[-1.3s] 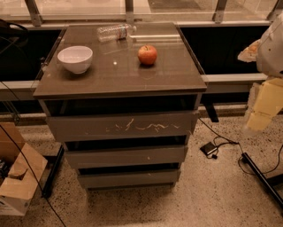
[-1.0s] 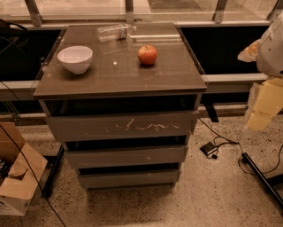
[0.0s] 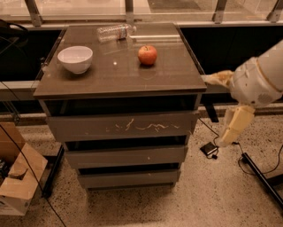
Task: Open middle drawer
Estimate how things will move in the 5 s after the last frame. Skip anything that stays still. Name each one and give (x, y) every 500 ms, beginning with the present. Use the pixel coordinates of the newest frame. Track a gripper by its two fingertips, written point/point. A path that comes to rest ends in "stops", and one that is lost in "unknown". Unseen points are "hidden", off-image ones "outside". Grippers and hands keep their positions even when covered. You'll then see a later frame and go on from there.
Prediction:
robot gripper: (203, 78)/(220, 145) (202, 92)/(213, 152) (199, 94)/(209, 155) (188, 115)/(192, 169) (181, 132)/(180, 181) (179, 142)/(177, 184) (176, 146)/(173, 184) (172, 144)/(167, 183) (165, 141)/(160, 180) (161, 142)/(156, 177) (157, 141)/(152, 173)

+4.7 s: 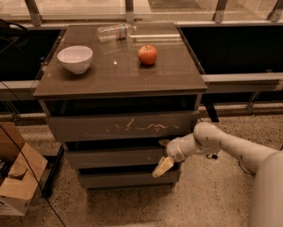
gray middle drawer: (125, 128) (125, 129) (126, 132) (126, 145) (126, 151) (126, 152) (126, 154) (126, 154) (126, 154) (126, 156) (126, 161)
robot gripper: (159, 142)/(154, 176) (157, 142)/(152, 172) (155, 148)/(151, 168) (154, 164)/(154, 173) (154, 169)/(154, 176) (153, 169)/(153, 178) (153, 168)/(153, 180) (155, 160)/(155, 191) (156, 161)/(157, 198) (156, 177)/(157, 201) (157, 186)/(158, 199)

